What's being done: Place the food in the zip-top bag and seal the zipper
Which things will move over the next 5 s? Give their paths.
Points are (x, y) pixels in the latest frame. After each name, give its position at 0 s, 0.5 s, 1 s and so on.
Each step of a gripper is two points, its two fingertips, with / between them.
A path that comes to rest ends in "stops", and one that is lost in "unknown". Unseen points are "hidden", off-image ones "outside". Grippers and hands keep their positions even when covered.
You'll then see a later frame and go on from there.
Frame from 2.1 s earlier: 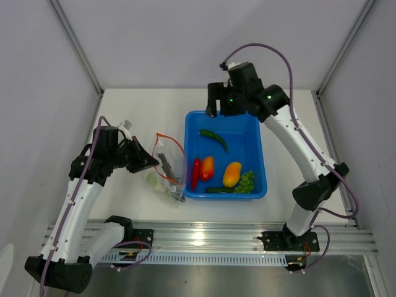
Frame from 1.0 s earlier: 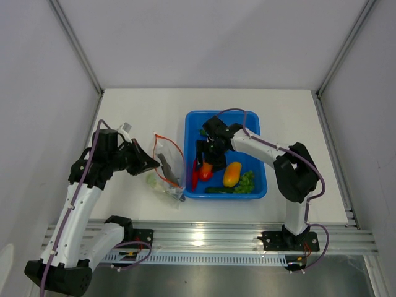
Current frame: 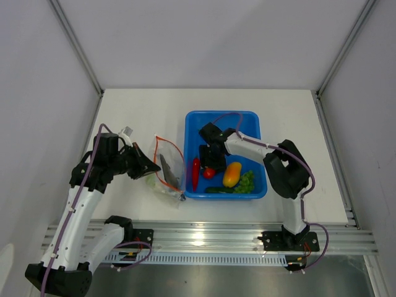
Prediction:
red-orange mango: (210, 166) (208, 148) (186, 136) (172, 141) (169, 159) (170, 173) (172, 173) stops
green chili pepper: hidden (215, 139) (215, 139) (215, 139) (215, 139) (215, 139) (215, 139) (215, 139) (215, 138) (214, 136) (216, 128)
robot's right gripper: (202, 173)/(214, 174) (205, 160)/(218, 158) (181, 142)/(192, 137) (169, 155)/(179, 150) (163, 163)/(177, 153) (177, 143)/(195, 136) (208, 129)/(225, 127) (218, 140)/(228, 139) (222, 147)/(228, 147) (225, 147)/(225, 147) (229, 141)/(230, 141)

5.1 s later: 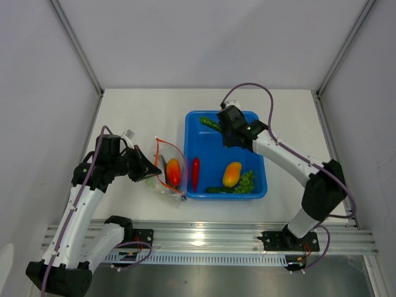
clear zip-top bag with orange zipper: (168, 171) (168, 171) (168, 171) (168, 172) (168, 172) (168, 173) (169, 174) (167, 177) stops
green chili pepper: (216, 127) (189, 132) (192, 142) hidden hidden (169, 181) (167, 183) (164, 188) stops
red chili pepper: (196, 173) (196, 173) (196, 173) (196, 173) (196, 173) (196, 173) (196, 173) (196, 173) (196, 173) (196, 172) (201, 166)
gray toy fish: (169, 175) (170, 175) (169, 175) hidden hidden (168, 176) (170, 178) (171, 186) (171, 191) stops
pale green cabbage: (156, 183) (156, 183) (157, 183) hidden hidden (157, 184) (157, 185) (156, 189) stops
robot's right gripper: (228, 141)/(229, 141) (214, 137)/(215, 137) (208, 142)/(208, 142) (198, 149)/(198, 148) (181, 154)/(186, 144) (176, 154)/(190, 137) (190, 139)/(207, 129) (206, 150)/(220, 149) (194, 168)/(204, 169) (193, 173)/(202, 173) (197, 173)/(202, 172)

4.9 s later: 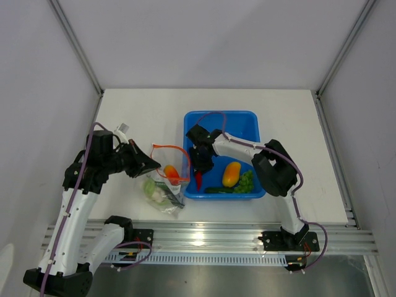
clear zip-top bag with orange zipper: (166, 179) (167, 178) (167, 176) (167, 176) (168, 176) (167, 176) (167, 176) (165, 173) (163, 169) (161, 167) (160, 171)
red-orange mango: (172, 174) (173, 173) (173, 173) (173, 173) (173, 173) (173, 173) (173, 174) (171, 171) (169, 169) (166, 168) (164, 170)
red chili pepper: (197, 172) (210, 151) (190, 121) (180, 141) (171, 161) (170, 161) (170, 163) (166, 166) (161, 168) (157, 168) (155, 169)
gray toy fish: (171, 191) (171, 191) (171, 190) (171, 190) (171, 189) (171, 189) (171, 190) (168, 184) (164, 176) (160, 169) (158, 169)
pale green cabbage: (155, 191) (155, 189) (155, 187) (155, 187) (155, 187) (155, 187) (155, 187) (154, 187) (153, 184) (152, 181) (151, 185)
robot's left gripper: (160, 165)/(160, 165) (161, 161)/(161, 161) (161, 161)/(161, 161) (161, 161)/(161, 161) (161, 161)/(161, 161) (161, 161)/(161, 161) (161, 162)/(161, 162) (159, 167)/(159, 167) (157, 183)/(157, 183) (154, 169)/(154, 169) (157, 170)/(157, 170)
robot's right gripper: (196, 174)/(201, 174) (208, 153)/(213, 153) (187, 123)/(192, 124) (169, 153)/(173, 153) (165, 163)/(177, 160) (178, 147)/(190, 146) (186, 151)/(195, 149) (176, 155)/(176, 155) (168, 153)/(168, 153) (166, 144)/(175, 140) (206, 148)/(223, 145)

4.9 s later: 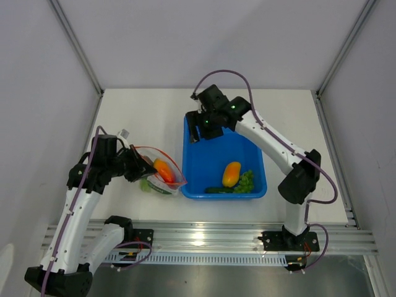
yellow mango: (231, 174) (231, 174) (229, 174) (224, 167) (203, 134) (172, 142) (164, 163) (166, 172) (168, 176) (168, 177) (168, 180)
robot's right gripper: (191, 142)/(206, 138) (221, 168)/(239, 165) (220, 177)/(237, 177) (219, 175)/(233, 176) (197, 138)/(211, 137) (165, 146)/(174, 139) (160, 173)/(168, 166) (162, 172)/(175, 161) (171, 150)/(190, 142) (216, 150)/(238, 150) (231, 174)/(253, 178)

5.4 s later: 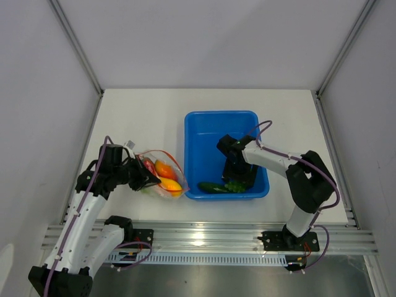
green grape bunch: (237, 183) (227, 170) (219, 158) (211, 146) (194, 152) (180, 158) (171, 163) (169, 166) (168, 168) stops
robot's left gripper: (160, 181)/(160, 181) (160, 181)/(160, 181) (161, 178)/(161, 178) (162, 176)/(162, 176) stops
robot's right gripper: (229, 183)/(247, 188) (227, 173)/(228, 173) (217, 146)/(218, 147) (205, 149)/(207, 149) (189, 158)/(190, 157) (177, 162)/(178, 161) (167, 172)/(167, 171) (164, 176)/(165, 175) (164, 176)/(166, 174) (157, 178)/(168, 167) (166, 161)/(177, 154)

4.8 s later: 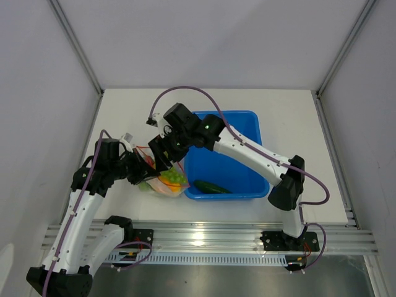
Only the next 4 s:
clear zip-top bag with orange zipper: (163, 172) (163, 171) (161, 169) (160, 170) (161, 175) (163, 174) (161, 178) stops
red chili pepper: (154, 167) (155, 166) (154, 166) (160, 169) (172, 174) (178, 182) (176, 180) stops
yellow mango: (170, 183) (170, 183) (168, 180) (167, 183) (167, 189) (167, 191) (167, 193) stops
green grape bunch: (170, 171) (170, 169) (167, 166) (164, 168) (160, 173) (157, 170) stops
gray toy fish: hidden (161, 169) (160, 168) (161, 171) (164, 177) (169, 177) (169, 182) stops
robot's left gripper: (159, 174)/(159, 174) (159, 174)/(159, 174) (159, 174)/(159, 174) (152, 171)/(152, 171) (149, 168)/(149, 168) (147, 166)/(147, 166) (153, 179)/(153, 179) stops
robot's right gripper: (158, 169)/(169, 159) (173, 157)/(180, 152) (179, 165)/(179, 165) (167, 158)/(167, 158) (163, 157)/(163, 157) (166, 163)/(166, 163) (163, 165)/(171, 159) (204, 136)/(218, 127) (212, 181)/(223, 172)

